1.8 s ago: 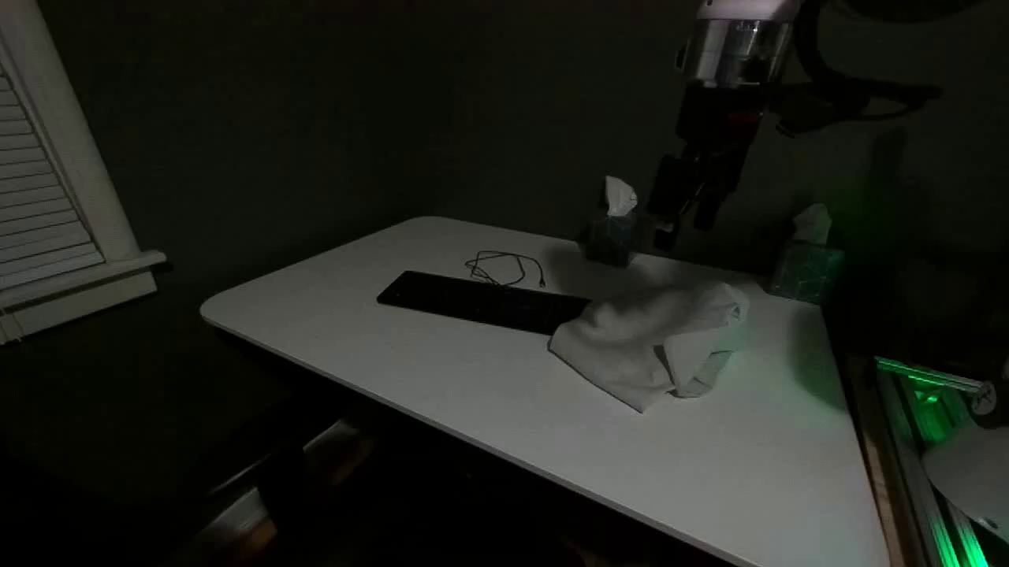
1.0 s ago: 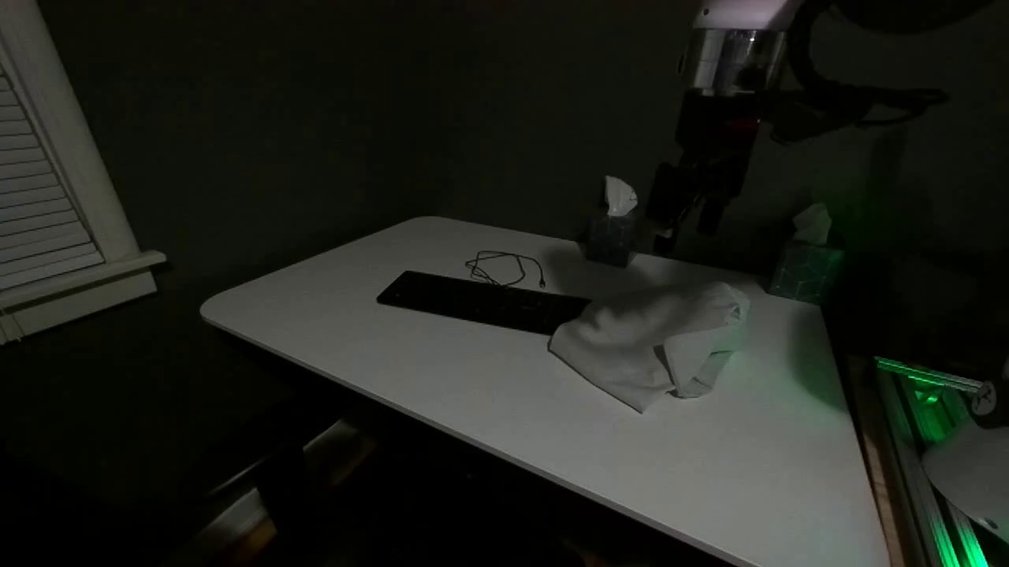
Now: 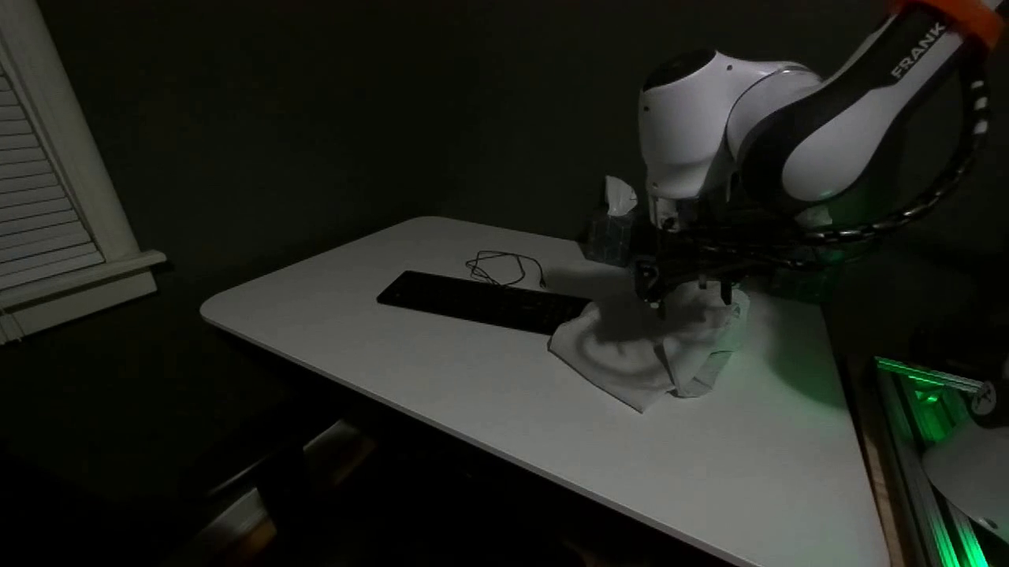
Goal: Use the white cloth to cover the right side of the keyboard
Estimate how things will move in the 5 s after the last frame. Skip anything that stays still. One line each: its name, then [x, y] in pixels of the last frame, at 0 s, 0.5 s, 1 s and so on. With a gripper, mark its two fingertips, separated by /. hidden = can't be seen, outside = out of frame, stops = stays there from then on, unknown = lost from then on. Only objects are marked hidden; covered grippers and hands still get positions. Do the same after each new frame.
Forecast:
white cloth: [653, 340] [653, 340] [653, 340] [653, 340] [653, 341] [653, 341] [652, 336] [650, 321] [648, 306] [650, 289] [666, 277]
gripper: [722, 301]/[663, 315] [718, 302]/[660, 313] [714, 321]/[655, 333] [705, 334]/[647, 343] [691, 342]/[650, 348] [675, 349]/[666, 351] [680, 347]/[678, 348] [671, 293]/[669, 293] [653, 192]/[650, 192] [648, 113]/[646, 112] [700, 122]/[697, 122]

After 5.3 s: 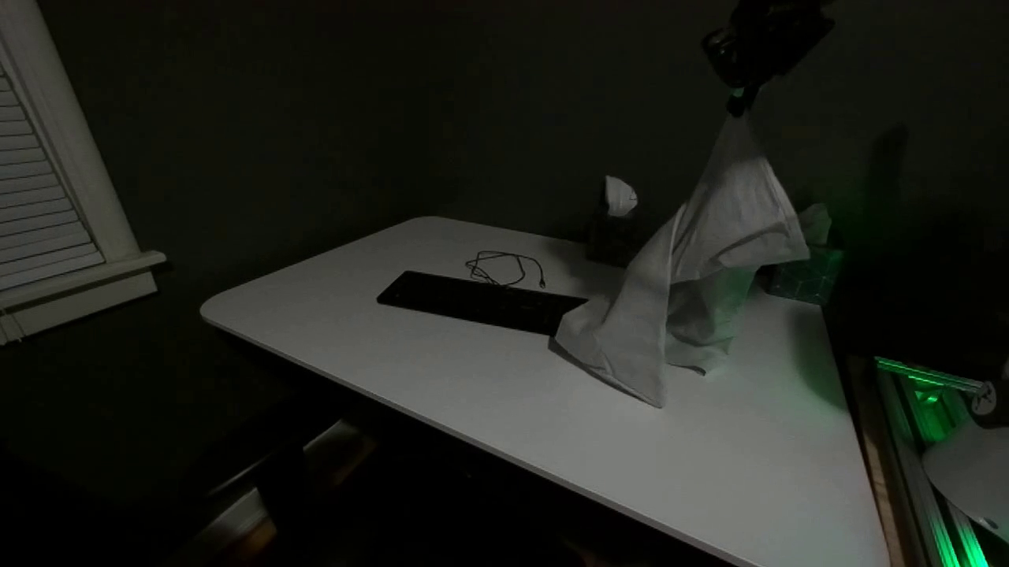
white cloth: [692, 277] [740, 271] [730, 264] [685, 206] [638, 196] [653, 210] [602, 212] [508, 205] [510, 169] [534, 200] [560, 241]
gripper: [737, 110]/[734, 111] [766, 5]/[764, 6] outside outside outside outside outside outside outside outside outside

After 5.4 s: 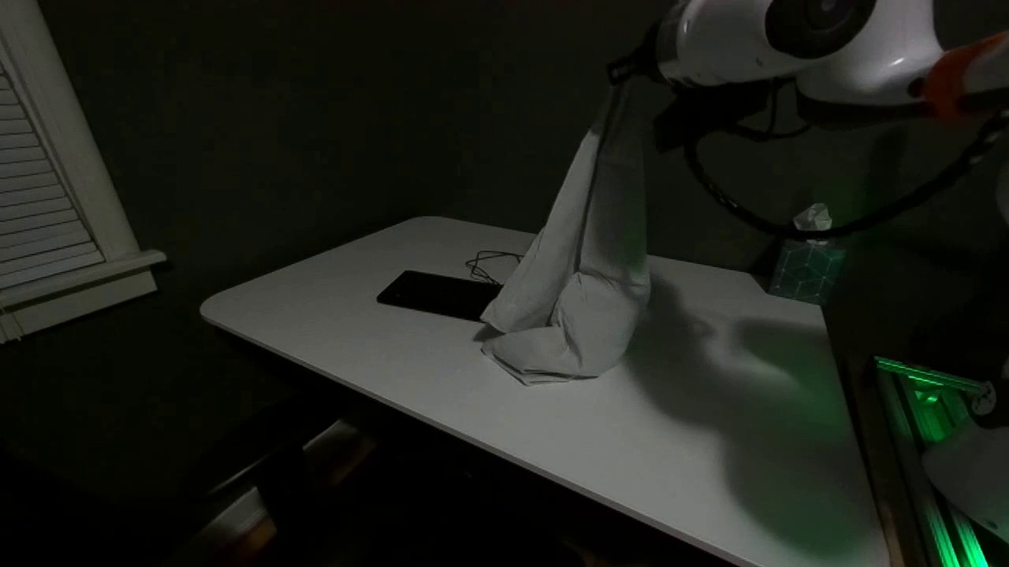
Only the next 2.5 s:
white cloth: [582, 274] [594, 279] [609, 288] [617, 310] [609, 326] [609, 326]
gripper: [627, 67]/[625, 68] [677, 100]/[676, 101] [712, 115]/[711, 118] [748, 100]/[735, 133] [740, 86]/[727, 139] [751, 69]/[751, 111]

